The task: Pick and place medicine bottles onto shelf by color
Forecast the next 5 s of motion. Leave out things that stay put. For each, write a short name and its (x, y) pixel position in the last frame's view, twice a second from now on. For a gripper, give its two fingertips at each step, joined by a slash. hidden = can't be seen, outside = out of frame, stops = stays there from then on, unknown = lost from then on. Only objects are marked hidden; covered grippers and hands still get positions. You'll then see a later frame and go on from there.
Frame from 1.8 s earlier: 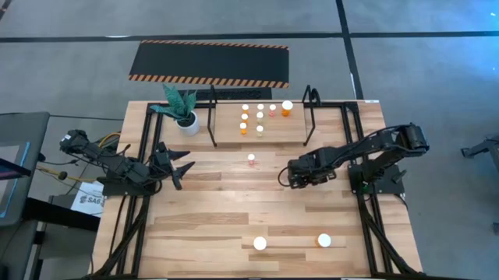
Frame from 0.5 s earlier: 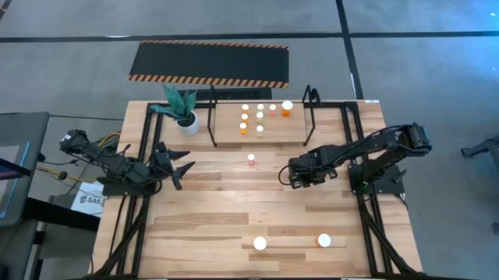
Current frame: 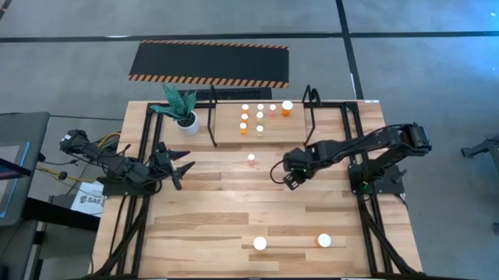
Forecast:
robot's right gripper: (295, 180)/(299, 177) (289, 166)/(291, 161) (287, 154)/(288, 148) (284, 147)/(284, 141) (278, 136)/(278, 130) (276, 131)/(279, 127) (275, 126)/(280, 124) (271, 129)/(276, 128) (270, 129)/(276, 128) stops

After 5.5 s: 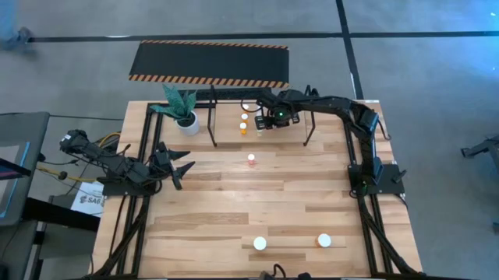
robot's right gripper: (267, 129)/(275, 127) (266, 128)/(276, 127) (266, 125)/(275, 125) (267, 121)/(274, 121) (266, 120)/(273, 119) (266, 121)/(273, 121) (266, 125)/(278, 125) (268, 139)/(282, 138) (249, 150)/(263, 149) (243, 159)/(256, 157) (243, 157)/(257, 155)

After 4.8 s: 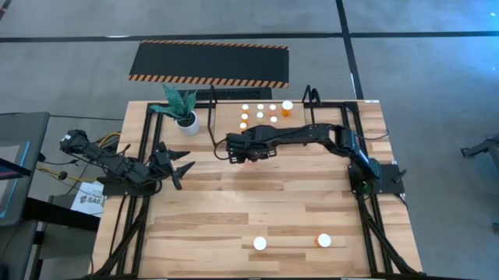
small pink medicine bottle: (251, 159) (251, 159) (251, 159) (251, 159) hidden hidden hidden hidden (281, 140) (278, 137) hidden
robot's right gripper: (242, 159)/(256, 157) (244, 158)/(257, 156) (244, 162)/(257, 160) (244, 161)/(257, 159) (246, 160)/(255, 159) (250, 161)/(256, 161) (260, 154)/(265, 153) (268, 146)/(274, 146) (272, 142)/(277, 141) (276, 138)/(282, 138) (270, 135)/(275, 135)

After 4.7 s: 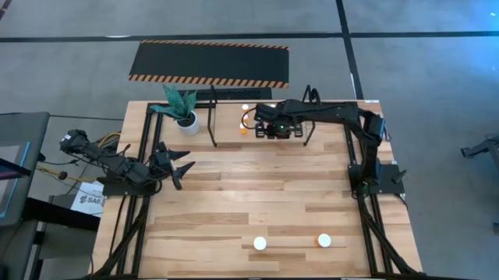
robot's right gripper: (272, 138)/(278, 138) (270, 135)/(275, 135) (269, 134)/(275, 133) (269, 134)/(274, 133) (269, 134)/(274, 133) (268, 133)/(275, 132) (266, 134)/(278, 132) (269, 138)/(283, 137) (290, 157)/(305, 159) (305, 195)/(319, 202) (314, 222)/(327, 232)

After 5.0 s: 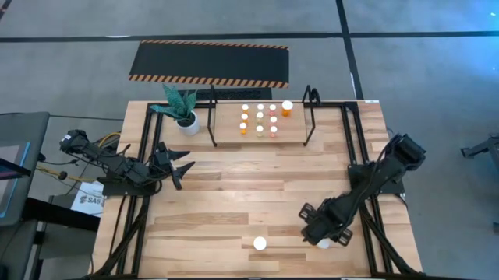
large orange medicine bottle: (323, 240) (323, 240) hidden hidden hidden hidden (302, 218) (297, 200) (291, 178) (292, 153) (294, 138)
robot's right gripper: (314, 222)/(327, 232) (311, 227)/(330, 240) (309, 233)/(329, 246) (307, 235)/(323, 246) (307, 236)/(316, 242) (300, 223)/(311, 230) (295, 216)/(306, 221) (289, 203)/(300, 207) (284, 179)/(295, 182) (284, 154)/(295, 156) (287, 135)/(297, 137)

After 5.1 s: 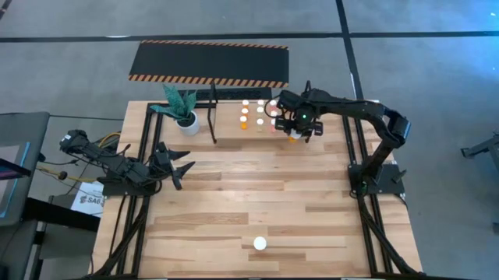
large orange medicine bottle: (294, 135) (292, 141) (293, 143) (295, 135) (292, 132) (288, 128) stops
robot's right gripper: (287, 133)/(298, 135) (286, 138)/(296, 139) (286, 144)/(296, 144) (285, 137)/(296, 136) (285, 133)/(294, 128) (281, 133)/(289, 127) stops

